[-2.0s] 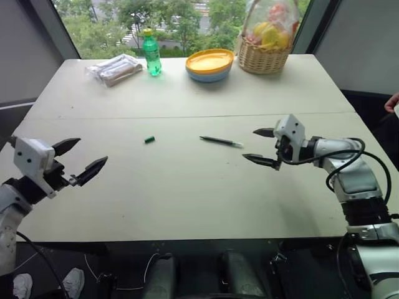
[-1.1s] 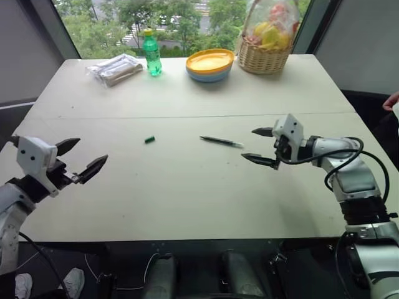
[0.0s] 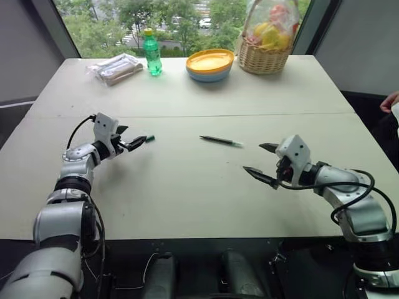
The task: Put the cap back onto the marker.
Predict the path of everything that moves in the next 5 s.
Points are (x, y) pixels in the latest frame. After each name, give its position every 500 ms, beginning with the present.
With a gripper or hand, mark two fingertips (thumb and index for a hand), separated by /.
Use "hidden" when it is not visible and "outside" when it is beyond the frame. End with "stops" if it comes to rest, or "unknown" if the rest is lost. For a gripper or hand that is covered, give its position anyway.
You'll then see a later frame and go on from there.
green marker cap: (150, 140) (150, 140) (148, 139) (149, 139) (153, 151) (152, 171) (144, 170) (143, 169) stops
left gripper: (128, 126)/(147, 136) (141, 133)/(156, 146) (146, 138)/(151, 142) (147, 139)/(149, 142) (150, 150)/(152, 154) (148, 171)/(151, 175) (141, 171)/(143, 175) (139, 170)/(142, 174) stops
right gripper: (259, 145)/(243, 166) (266, 146)/(249, 168) (269, 143)/(251, 164) (270, 143)/(252, 165) (258, 138)/(242, 160) (226, 128)/(215, 148) (223, 131)/(215, 149) (225, 134)/(216, 152) (226, 135)/(218, 149) (224, 138)/(220, 146) (223, 140)/(220, 145)

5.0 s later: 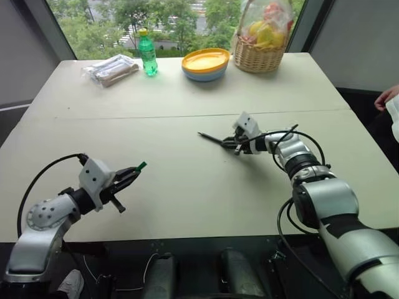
green marker cap: (142, 166) (152, 153) (160, 149) (165, 154) (166, 155) (168, 157) (169, 158) (170, 159) (172, 161) (174, 167) (173, 163)
dark marker with clear end: (219, 141) (222, 142) (212, 147) (205, 148) (202, 149) (201, 151) (200, 151) (199, 153) (200, 156) (201, 161) (201, 158)
left gripper: (138, 167)/(141, 171) (149, 153)/(151, 158) (156, 148)/(158, 153) (161, 153)/(163, 158) (163, 154)/(165, 159) (165, 156)/(167, 161) (165, 157)/(167, 162) (166, 158)/(168, 163) (168, 159)/(170, 164) (170, 166)/(172, 171) (169, 161)/(171, 167)
right gripper: (223, 140)/(220, 145) (226, 140)/(226, 144) (217, 143)/(218, 148) (210, 145)/(211, 149) (208, 146)/(208, 151) (207, 147)/(207, 152) (206, 147)/(207, 153) (205, 149)/(206, 154) (206, 151)/(206, 157) (206, 157)/(207, 163) (206, 153)/(206, 159)

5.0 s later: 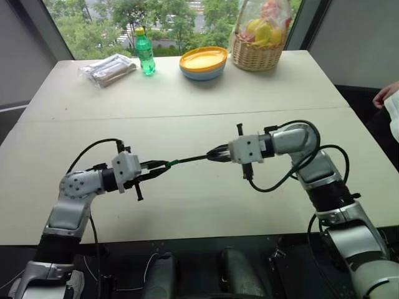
green marker cap: (173, 163) (175, 171) (176, 170) (177, 169) (177, 168) (179, 170) (180, 171) (180, 171) (175, 172) (210, 128) (264, 130)
dark marker with clear end: (201, 158) (203, 165) (204, 164) (205, 163) (205, 163) (207, 164) (208, 165) (208, 165) (204, 164) (238, 135) (279, 146)
left gripper: (169, 161)/(171, 167) (171, 169)/(173, 175) (172, 168)/(174, 173) (173, 168)/(175, 173) (174, 167)/(176, 172) (175, 168)/(176, 174) (176, 169)/(178, 174) (176, 169)/(177, 175) (173, 161)/(183, 194) (148, 147)/(169, 171) (153, 139)/(174, 158)
right gripper: (206, 153)/(206, 159) (208, 161)/(208, 166) (208, 160)/(209, 165) (209, 159)/(210, 165) (210, 159)/(211, 165) (211, 160)/(212, 166) (211, 161)/(213, 167) (211, 161)/(212, 167) (206, 159)/(208, 165) (239, 133)/(238, 138) (280, 143)/(277, 147)
human hand: (382, 107)/(375, 104) (382, 107)/(375, 104) (382, 107)/(375, 105) (382, 107)/(375, 104) (382, 107)/(375, 104) (383, 107)/(376, 105) (383, 108)/(376, 105) (382, 107)/(375, 105) (384, 109)/(377, 107) (390, 111)/(383, 109) (387, 110)/(380, 108)

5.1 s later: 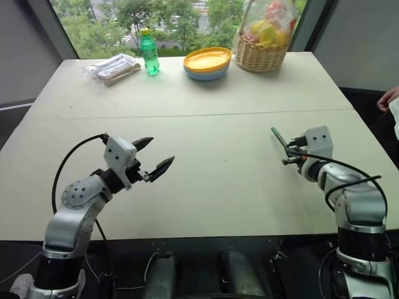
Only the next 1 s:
dark marker with clear end: (287, 148) (303, 149) (318, 152)
left gripper: (154, 138)/(175, 156) (167, 130)/(185, 150) (182, 121)/(197, 143)
right gripper: (289, 145)/(285, 149) (295, 132)/(284, 143) (300, 118)/(280, 136)
human hand: (387, 110)/(380, 108) (391, 113)/(386, 110) (397, 116)/(394, 112)

